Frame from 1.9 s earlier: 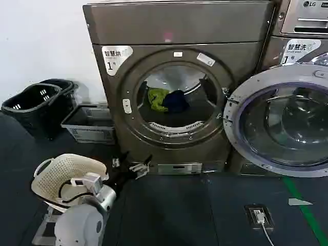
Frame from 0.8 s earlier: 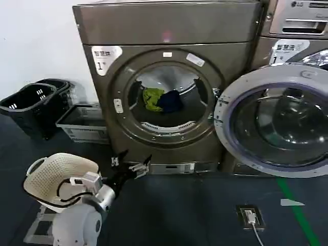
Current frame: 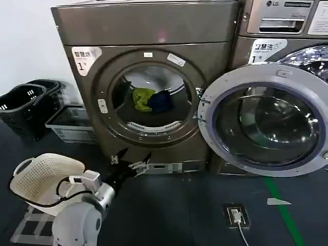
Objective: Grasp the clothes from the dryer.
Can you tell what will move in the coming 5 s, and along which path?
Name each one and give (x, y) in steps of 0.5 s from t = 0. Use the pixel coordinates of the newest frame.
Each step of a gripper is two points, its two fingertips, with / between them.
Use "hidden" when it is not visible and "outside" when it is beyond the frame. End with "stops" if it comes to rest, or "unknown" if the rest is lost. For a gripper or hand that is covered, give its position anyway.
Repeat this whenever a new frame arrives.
dark blue garment: (159, 101) (156, 101) (151, 102) (152, 103) (151, 107) (150, 110) (149, 114) (150, 118) (148, 122) (148, 128) hidden

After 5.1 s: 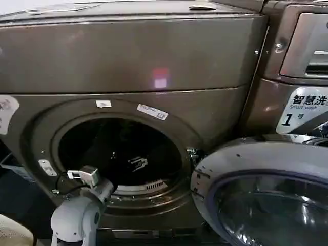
black robot gripper: (126, 141)/(151, 147) (127, 141)/(152, 146) (128, 143)/(152, 148) (128, 143)/(152, 149) (129, 142)/(152, 147) (131, 127)/(152, 131) (133, 118)/(151, 122) (132, 119)/(149, 122) (132, 119)/(148, 122) (131, 121)/(147, 124) (131, 124)/(145, 126)

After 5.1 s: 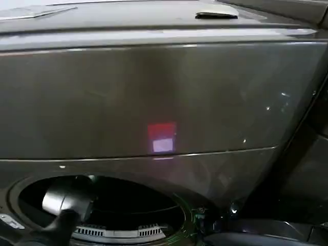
black robot gripper: (131, 124)/(145, 127) (135, 125)/(140, 126) (136, 125)/(139, 126) (136, 124)/(139, 125) (136, 123)/(139, 124) (135, 124)/(138, 125) (135, 127)/(138, 128) (136, 131)/(139, 132) (137, 135)/(141, 136) stops

